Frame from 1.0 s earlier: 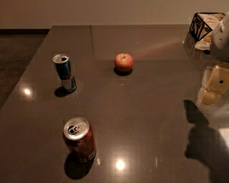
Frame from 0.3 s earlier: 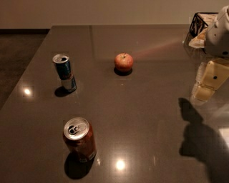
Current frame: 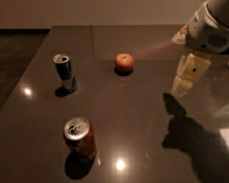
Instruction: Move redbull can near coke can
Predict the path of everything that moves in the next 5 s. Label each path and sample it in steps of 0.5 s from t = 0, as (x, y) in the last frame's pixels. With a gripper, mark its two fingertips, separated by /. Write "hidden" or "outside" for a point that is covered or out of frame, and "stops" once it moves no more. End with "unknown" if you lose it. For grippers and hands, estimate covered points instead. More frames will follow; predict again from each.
blue and silver Red Bull can: (65, 73) (65, 73) (65, 73) (65, 73) (65, 73) (65, 73) (64, 74) (65, 73) (68, 70) (75, 73) (81, 81)
robot gripper: (175, 95)/(172, 40) (143, 88)/(145, 35) (111, 82)/(117, 33) (86, 84)/(96, 35) (64, 88)/(77, 39) (54, 89)/(67, 42) (53, 84)/(61, 52) (55, 76)/(58, 60) (61, 70)/(62, 54) (70, 74)/(68, 56) (78, 83)/(72, 64)

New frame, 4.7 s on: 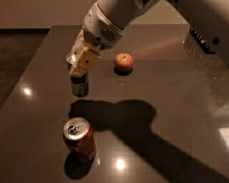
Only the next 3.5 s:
blue and silver Red Bull can: (78, 74) (82, 84) (87, 94) (91, 102) (95, 107) (94, 108) stops
robot gripper: (73, 76)/(70, 56) (80, 87)/(73, 68) (87, 98)/(77, 79) (92, 107)/(80, 88) (97, 113)/(82, 94) (96, 113)/(80, 94) (109, 120)/(75, 86) (121, 126)/(71, 77)

